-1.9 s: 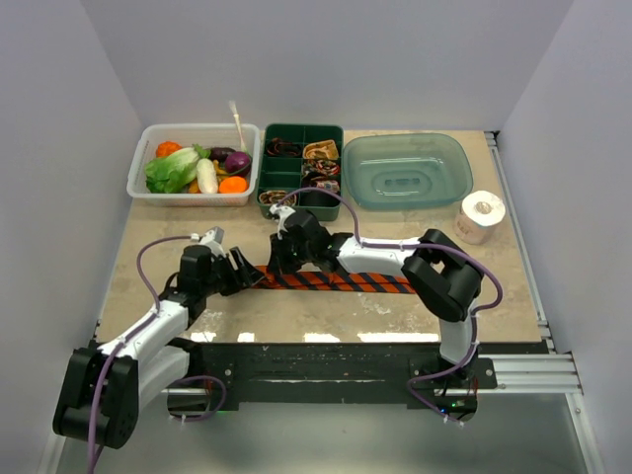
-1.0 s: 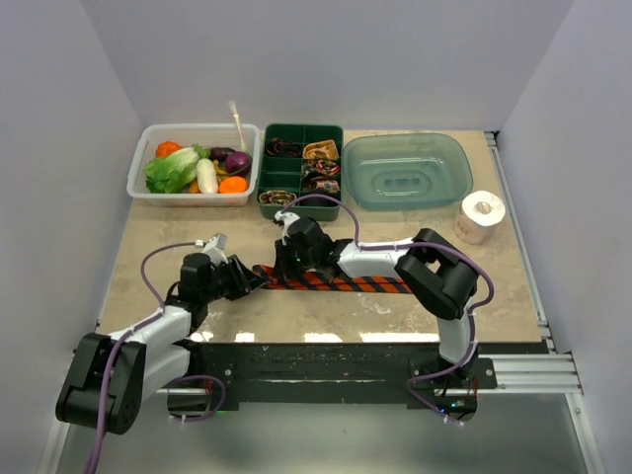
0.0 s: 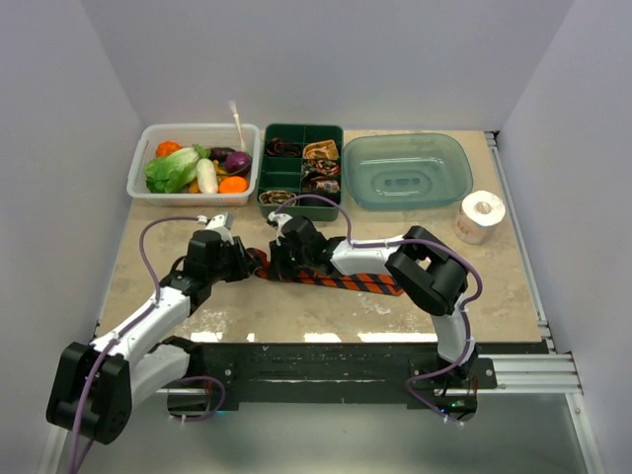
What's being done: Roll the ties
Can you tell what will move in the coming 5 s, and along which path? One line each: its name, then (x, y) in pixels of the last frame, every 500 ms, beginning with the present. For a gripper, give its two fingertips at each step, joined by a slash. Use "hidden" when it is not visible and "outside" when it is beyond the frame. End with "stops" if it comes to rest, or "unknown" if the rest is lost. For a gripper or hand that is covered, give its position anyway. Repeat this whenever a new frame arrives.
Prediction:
robot's left gripper: (251, 265)/(257, 264) (246, 268)/(252, 267) (248, 270)/(255, 269) (248, 272)/(255, 272) (246, 274)/(253, 274) (248, 275)/(255, 276) (257, 279)/(264, 281) (261, 280)/(269, 284) (259, 261)/(287, 268) (234, 261)/(263, 258) (245, 272)/(270, 268)
robot's right gripper: (269, 276)/(269, 276) (269, 274)/(269, 274) (262, 274)/(262, 274) (260, 274)/(260, 274) (263, 273)/(263, 273) (288, 251)/(288, 251) (297, 254)/(297, 254) (303, 256)/(303, 256) (294, 252)/(294, 252) (261, 264)/(261, 264) (270, 268)/(270, 268)

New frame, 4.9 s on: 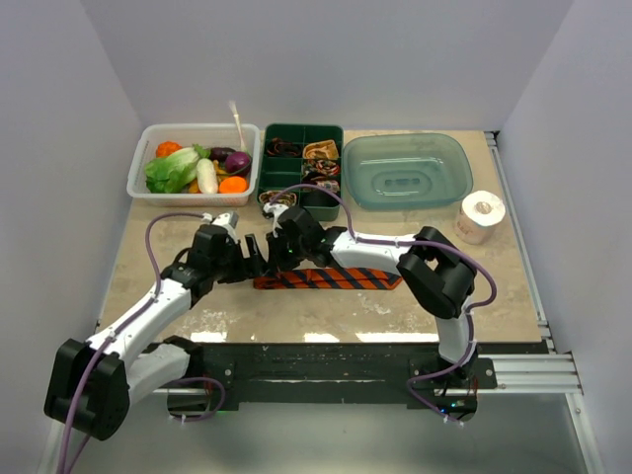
robot's left gripper: (243, 271)/(268, 267) (253, 280)/(273, 275) (262, 278)/(276, 273) (265, 277)/(275, 274) (264, 276)/(272, 274) (263, 276)/(271, 274) (262, 275)/(271, 273) (261, 274)/(270, 273) (260, 274)/(269, 273) (256, 274)/(265, 272) (254, 274)/(263, 272)
robot's right gripper: (268, 268)/(268, 268) (287, 271)/(287, 271) (291, 273)/(291, 273) (283, 271)/(283, 271) (281, 273)/(281, 273) (284, 273)/(299, 264) (294, 280)/(318, 261) (301, 294)/(318, 278) (302, 291)/(323, 274) (280, 284)/(302, 268) (278, 287)/(283, 283)

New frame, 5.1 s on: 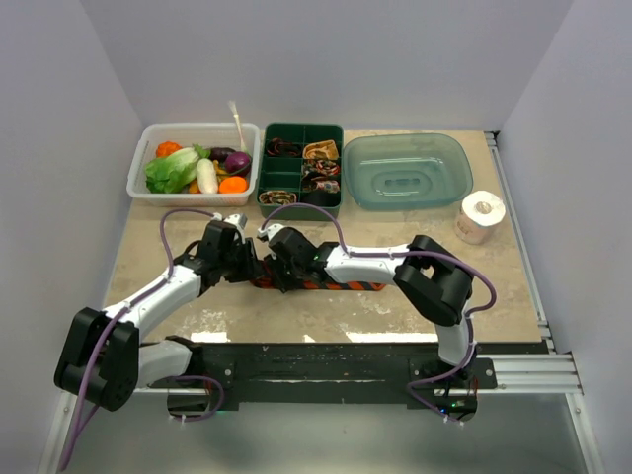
orange and navy striped tie: (319, 278) (317, 278) (314, 278) (308, 279) (302, 280) (302, 281) (306, 281) stops
robot's left gripper: (253, 274)/(263, 272) (255, 274)/(265, 273) (254, 273)/(264, 273) (243, 271)/(253, 272) (241, 275)/(250, 277) (246, 279)/(257, 283) (260, 279)/(280, 286) (252, 261)/(282, 265) (230, 270)/(256, 261) (241, 278)/(265, 271) (242, 275)/(265, 268)
robot's right gripper: (277, 286)/(281, 283) (276, 285)/(280, 283) (276, 279)/(280, 277) (296, 277)/(300, 275) (312, 261)/(317, 260) (319, 261)/(324, 260) (318, 262)/(323, 261) (294, 264)/(298, 262) (266, 280)/(271, 277) (269, 280)/(273, 277) (268, 273)/(272, 271)

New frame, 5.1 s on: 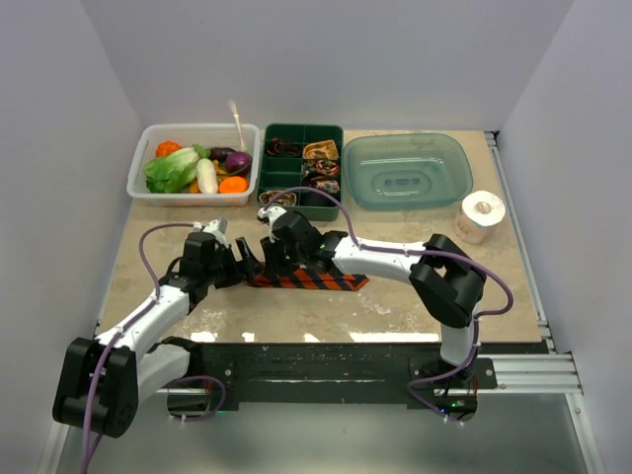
robot's left gripper: (241, 275)/(264, 268) (239, 276)/(261, 268) (243, 275)/(263, 268) (252, 275)/(266, 268) (255, 272)/(263, 269) (253, 267)/(262, 265) (252, 265)/(263, 264) (249, 267)/(260, 267) (250, 267)/(262, 268) (255, 270)/(269, 272) (259, 274)/(277, 280)
robot's right gripper: (267, 271)/(271, 268) (267, 272)/(272, 269) (271, 267)/(275, 265) (278, 271)/(282, 269) (279, 270)/(283, 268) (271, 271)/(275, 269) (270, 277)/(274, 274) (269, 276)/(273, 274) (281, 255)/(286, 254) (306, 252)/(311, 251) (308, 253)/(313, 252)

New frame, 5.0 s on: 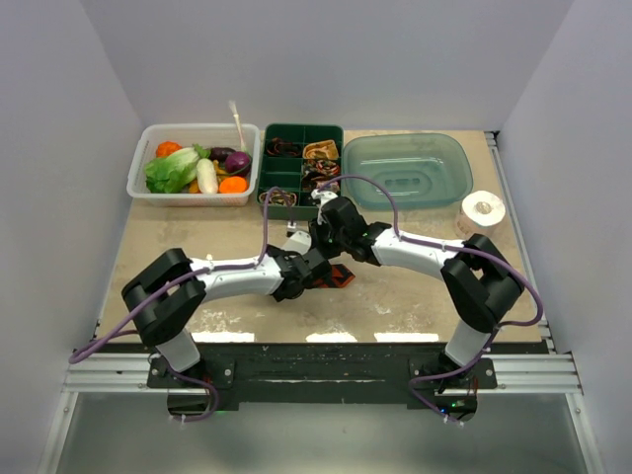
robot's left gripper: (260, 274)/(278, 280) (264, 264)/(288, 271) (278, 264)/(303, 271) (267, 248)/(294, 251) (228, 254)/(253, 246) (241, 268)/(264, 260) (249, 271)/(270, 264) (256, 273)/(275, 268) (258, 275)/(276, 270) (264, 277)/(280, 272) (273, 277)/(282, 274)
robot's right gripper: (308, 253)/(313, 252) (306, 252)/(311, 251) (306, 254)/(311, 253) (300, 255)/(304, 254) (263, 268)/(266, 265) (272, 267)/(276, 265) (278, 270)/(282, 268) (278, 263)/(282, 261) (285, 266)/(288, 264) (289, 271)/(291, 270) (290, 270)/(291, 269)

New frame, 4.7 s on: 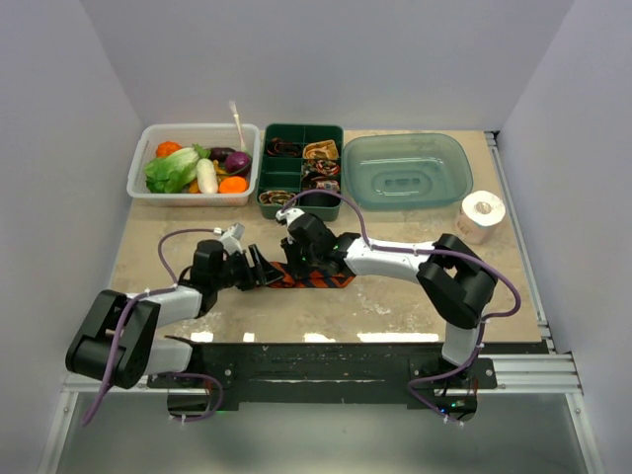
orange and navy striped tie: (309, 276) (309, 276) (298, 264) (292, 263) (287, 263) (284, 263) (283, 264) (282, 264) (278, 265) (280, 266) (283, 267)
robot's left gripper: (269, 277)/(283, 273) (273, 276)/(281, 274) (263, 263)/(275, 262) (258, 262)/(271, 261) (250, 261)/(264, 261) (249, 260)/(263, 261) (248, 258)/(263, 260) (250, 255)/(265, 258) (248, 257)/(261, 261) (254, 257)/(266, 264) (267, 261)/(285, 272)
robot's right gripper: (290, 270)/(291, 269) (290, 270)/(291, 269) (292, 268)/(293, 267) (292, 271)/(294, 270) (284, 283)/(286, 282) (287, 263)/(288, 263) (292, 266)/(294, 265) (297, 275)/(298, 274) (320, 254)/(322, 254) (334, 255)/(336, 255) (334, 256)/(336, 256)

